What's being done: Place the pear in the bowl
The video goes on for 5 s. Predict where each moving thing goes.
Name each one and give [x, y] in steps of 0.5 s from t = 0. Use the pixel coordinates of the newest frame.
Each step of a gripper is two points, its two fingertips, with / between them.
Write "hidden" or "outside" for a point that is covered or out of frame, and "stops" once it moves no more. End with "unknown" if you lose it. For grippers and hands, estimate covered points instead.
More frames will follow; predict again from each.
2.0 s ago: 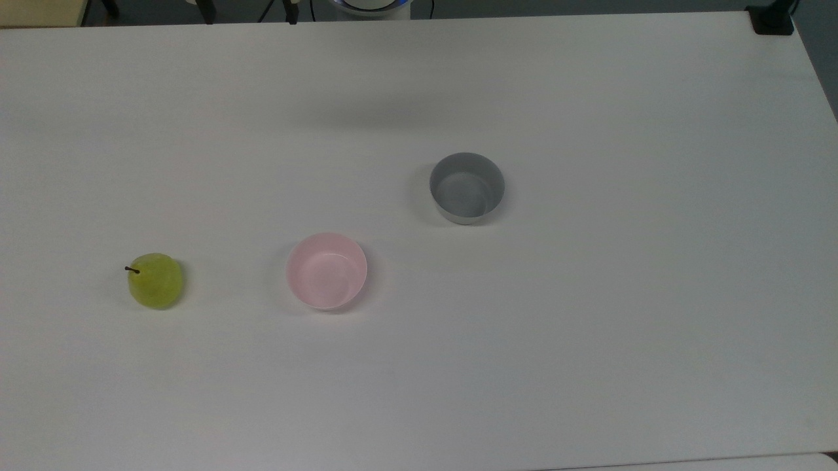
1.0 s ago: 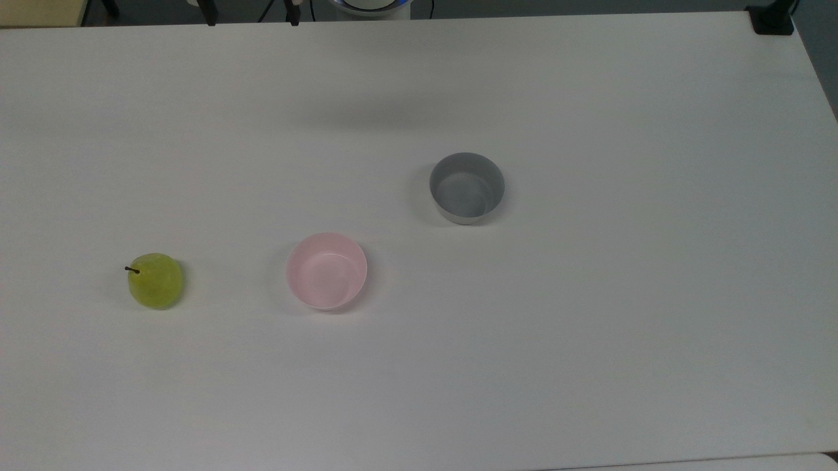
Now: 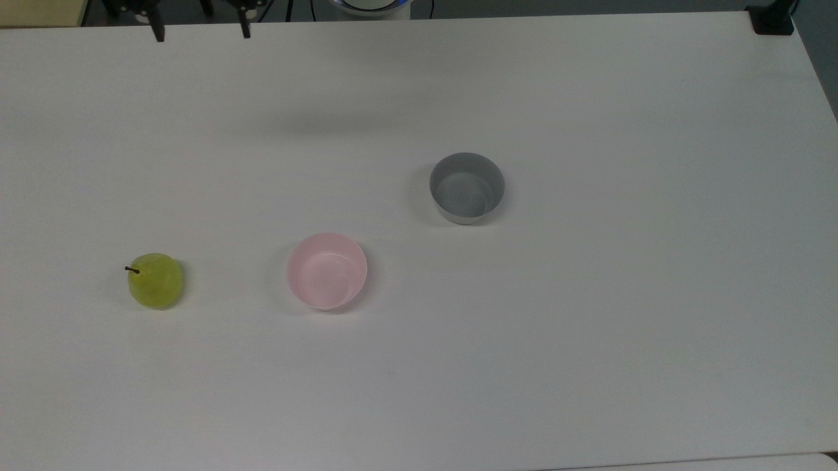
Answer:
green pear: [156, 281] [156, 281] [156, 281] [156, 281] [156, 281] [156, 281] [155, 282] [153, 283] [148, 259] [151, 210] [173, 163]
gripper: [167, 37]/[248, 36] [131, 100]/[210, 103] [110, 151]/[187, 156] [113, 217]/[185, 223] [113, 242]/[182, 249] [118, 269]/[185, 277] [126, 287]/[183, 295] [130, 291]/[173, 297] [123, 271]/[167, 277] [121, 219]/[167, 224] [140, 164]/[187, 166]

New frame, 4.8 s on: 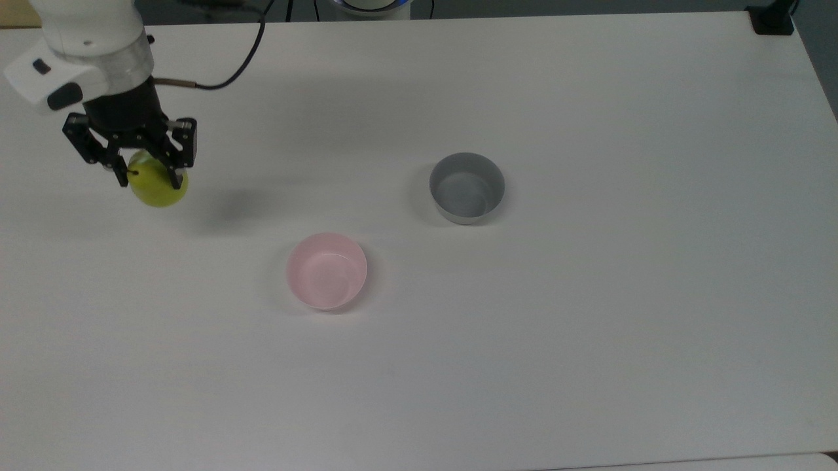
green pear: [158, 177] [199, 138] [231, 156] [263, 180] [291, 218] [316, 244] [326, 261] [325, 269] stops
gripper: [132, 183]/[179, 186] [171, 146]/[221, 145] [217, 156]/[268, 151] [229, 192]/[283, 187] [263, 231]/[313, 226] [297, 265]/[343, 260] [308, 280]/[352, 275] [308, 290]/[351, 285] [307, 290]/[352, 285] [293, 286]/[358, 279] [269, 257]/[338, 250]

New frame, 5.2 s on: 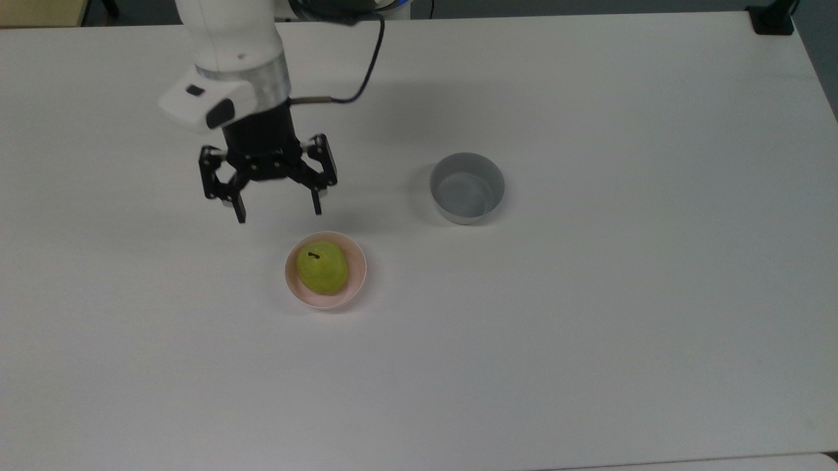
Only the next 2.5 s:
gripper: [248, 228]/[320, 222] [209, 148]/[279, 143] [177, 69]/[247, 68] [185, 16]/[261, 16] [235, 22]/[312, 22] [226, 27]/[303, 27]

